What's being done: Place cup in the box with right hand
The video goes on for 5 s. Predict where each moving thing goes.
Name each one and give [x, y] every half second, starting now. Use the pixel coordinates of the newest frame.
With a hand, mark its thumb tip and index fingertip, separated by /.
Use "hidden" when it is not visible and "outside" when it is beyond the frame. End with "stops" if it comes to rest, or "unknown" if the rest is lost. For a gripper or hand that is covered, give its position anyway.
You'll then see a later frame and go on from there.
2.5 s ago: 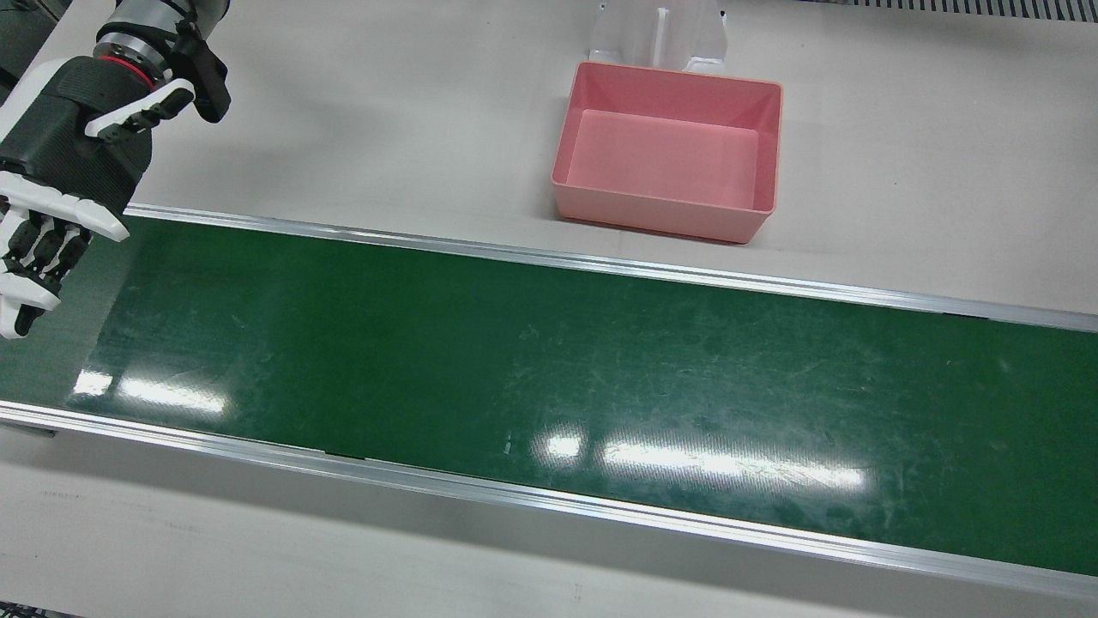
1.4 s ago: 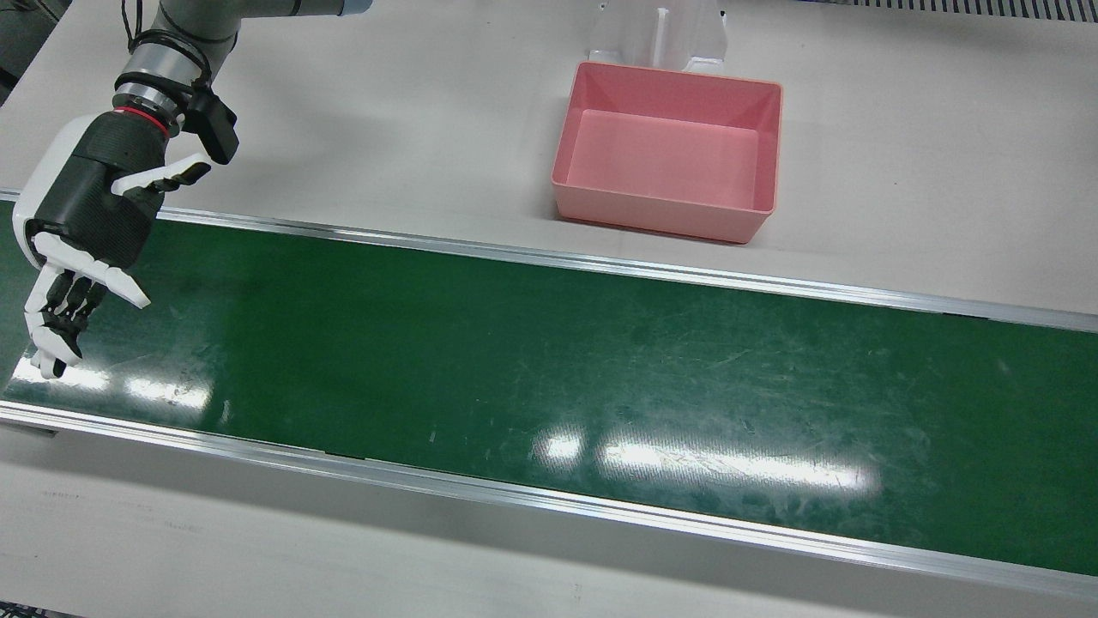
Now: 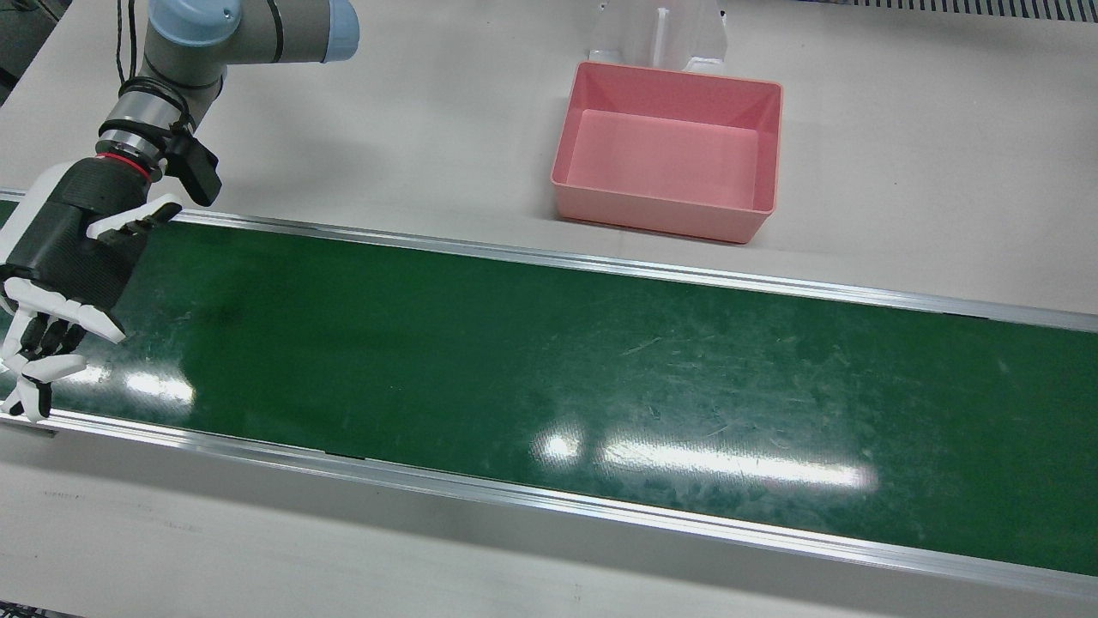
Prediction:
light blue plastic cup: hidden hidden hidden hidden hidden hidden hidden hidden [1095, 460] [1071, 448] [1047, 443]
black and white robot hand: [178, 204]/[122, 338] [167, 228]/[122, 346] [162, 231]/[116, 347] [161, 221]/[106, 343] [160, 211]/[96, 340] stops

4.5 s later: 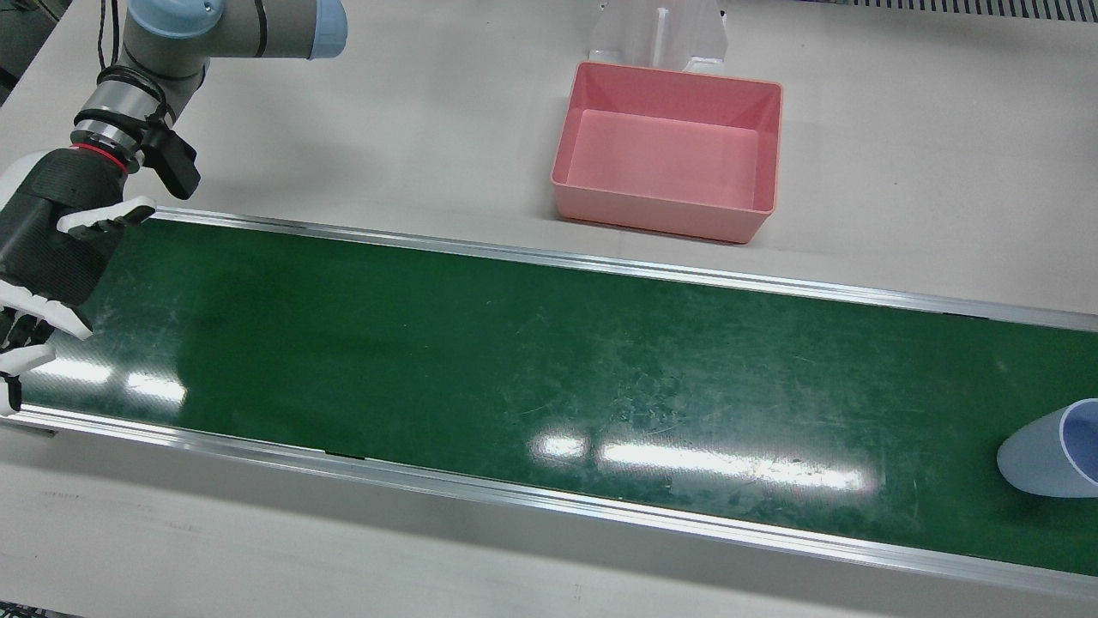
light blue plastic cup: [1071, 448] [1046, 443] [1020, 439] [978, 433] [938, 427] [904, 421] [854, 414] [807, 407] [770, 402] [733, 397] [694, 391]
black and white robot hand: [154, 206]/[89, 335] [154, 205]/[90, 335] [154, 202]/[91, 333] [154, 186]/[90, 321] [155, 172]/[90, 309] [159, 173]/[94, 309] [169, 171]/[105, 308] [177, 170]/[113, 307] outside outside outside

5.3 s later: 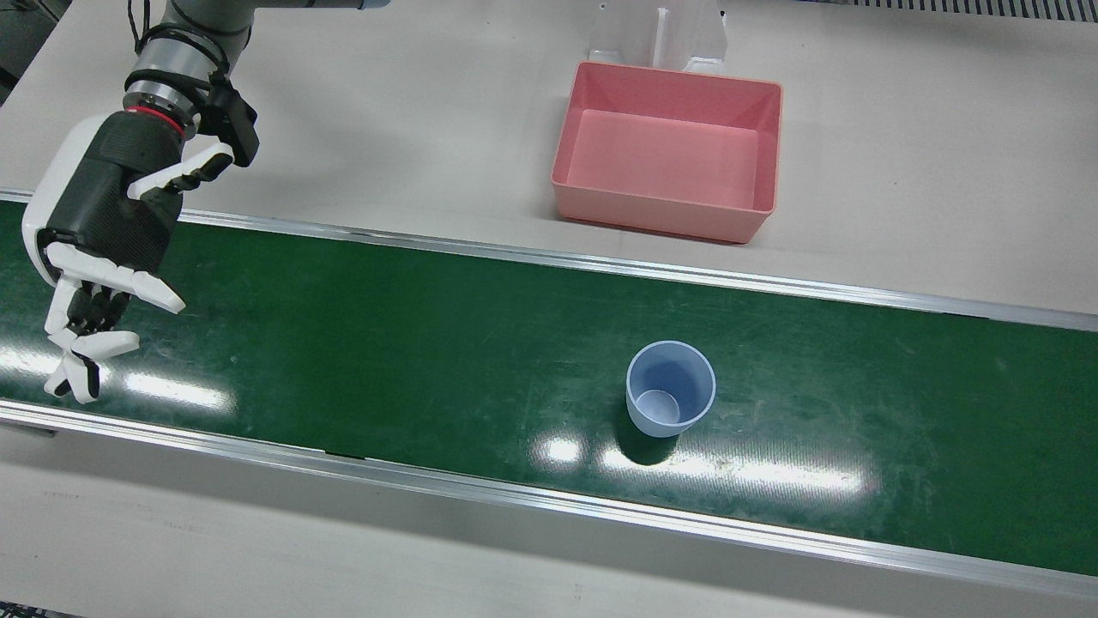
light blue plastic cup: [669, 388] [626, 382] [582, 375] [539, 369] [509, 365] [478, 362] [445, 357] [403, 351] [367, 346] [342, 342] [323, 340]
black and white robot hand: [230, 154]/[182, 307] [246, 192]/[200, 336] [263, 230]/[218, 364] [280, 268]/[237, 393] [293, 271]/[248, 395] [307, 275]/[259, 397] [320, 278]/[271, 398] [332, 276]/[288, 397] [341, 274]/[299, 397] stops

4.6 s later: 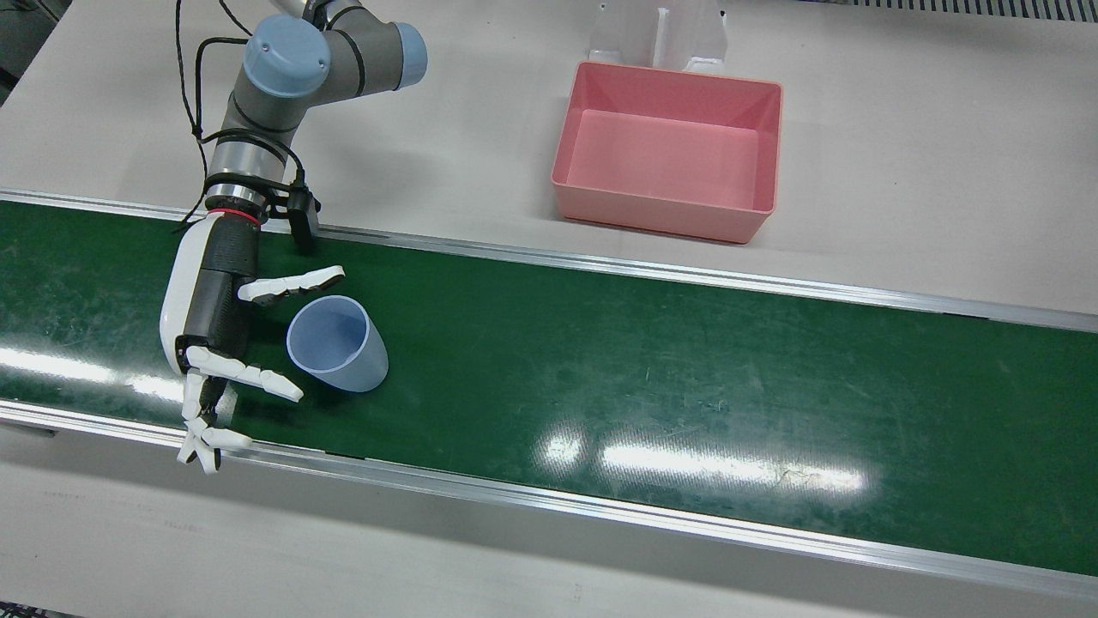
light blue plastic cup: [336, 342] [318, 339] [300, 337] [297, 334] [369, 213] [481, 72] [557, 70] [628, 72] [635, 129] [644, 159] [656, 157]
black and white robot hand: [343, 273]/[302, 397] [348, 273]/[299, 394] [353, 273]/[297, 392] [352, 287]/[291, 379] [387, 166]/[372, 242] [461, 18]/[500, 91] [547, 21]/[579, 95] [629, 23]/[654, 100] [643, 8]/[660, 103] [609, 0]/[628, 92] [515, 0]/[547, 63]

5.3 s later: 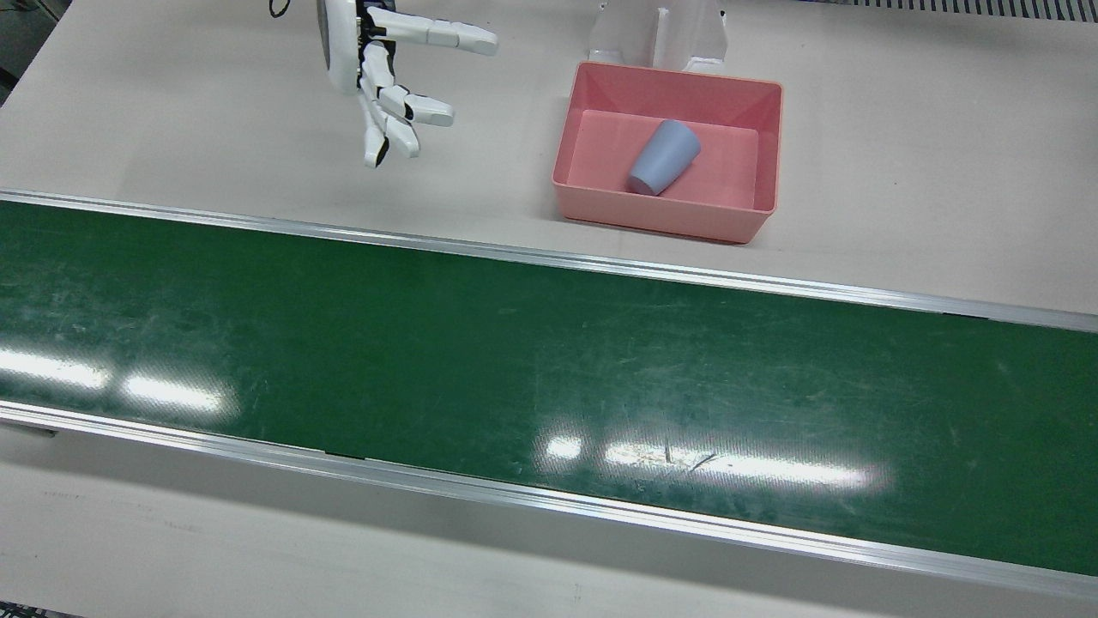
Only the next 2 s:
light blue plastic cup: [664, 156] [691, 173] [714, 188] [716, 194] [717, 199]
black and white robot hand: [456, 0]/[496, 45] [270, 61]/[270, 158] [112, 113]/[79, 254] outside outside

